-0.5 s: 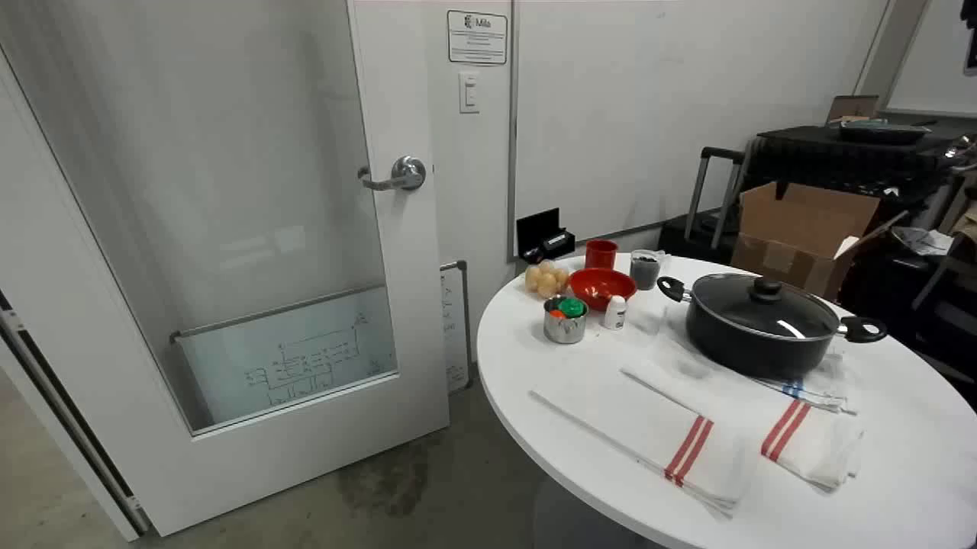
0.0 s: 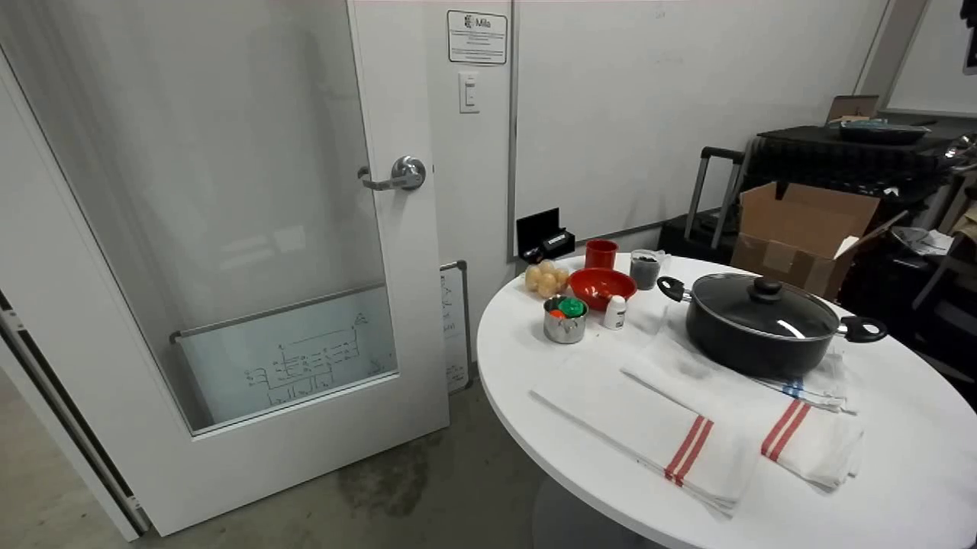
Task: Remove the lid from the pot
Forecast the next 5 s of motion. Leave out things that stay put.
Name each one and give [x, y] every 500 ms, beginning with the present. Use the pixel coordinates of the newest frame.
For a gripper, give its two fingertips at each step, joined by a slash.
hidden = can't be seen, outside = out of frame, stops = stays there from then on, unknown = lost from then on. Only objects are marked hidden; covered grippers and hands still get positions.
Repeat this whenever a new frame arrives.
gripper: outside/[975, 73] [972, 106]/[938, 111] [901, 183]/[870, 190] [851, 241]/[822, 249] [813, 261]/[784, 270] [796, 279]/[768, 288] [788, 279]/[760, 288] [780, 288]/[765, 292] [779, 288]/[765, 292] [782, 275]/[768, 279] [773, 265]/[761, 270]

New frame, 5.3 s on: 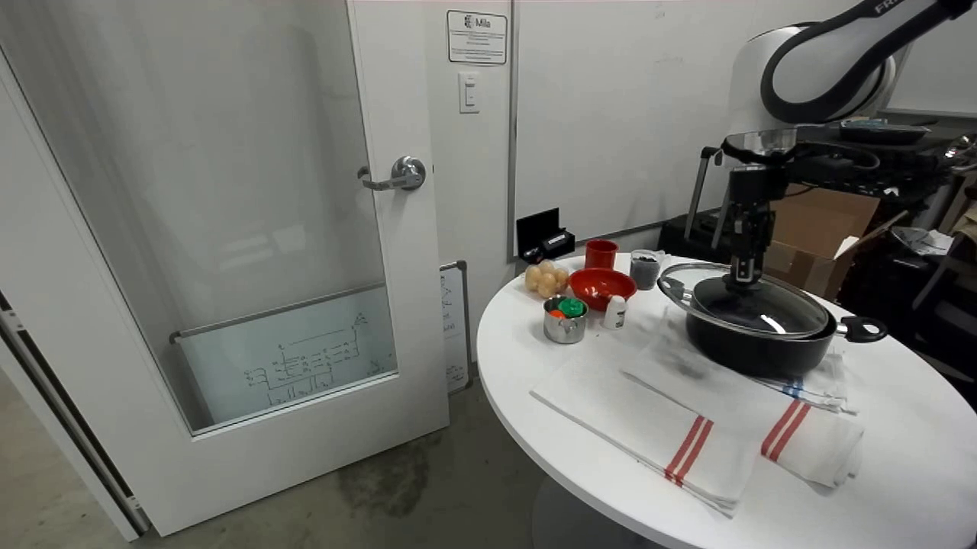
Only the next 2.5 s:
glass pot lid with black knob: [743, 300] [719, 332] [695, 364] [687, 374] [680, 383] [675, 390]
gripper: [755, 275]/[745, 281] [725, 305]/[719, 315] [699, 336]/[694, 348] [687, 352]/[681, 364] [681, 353]/[675, 366] [682, 365]/[676, 378]

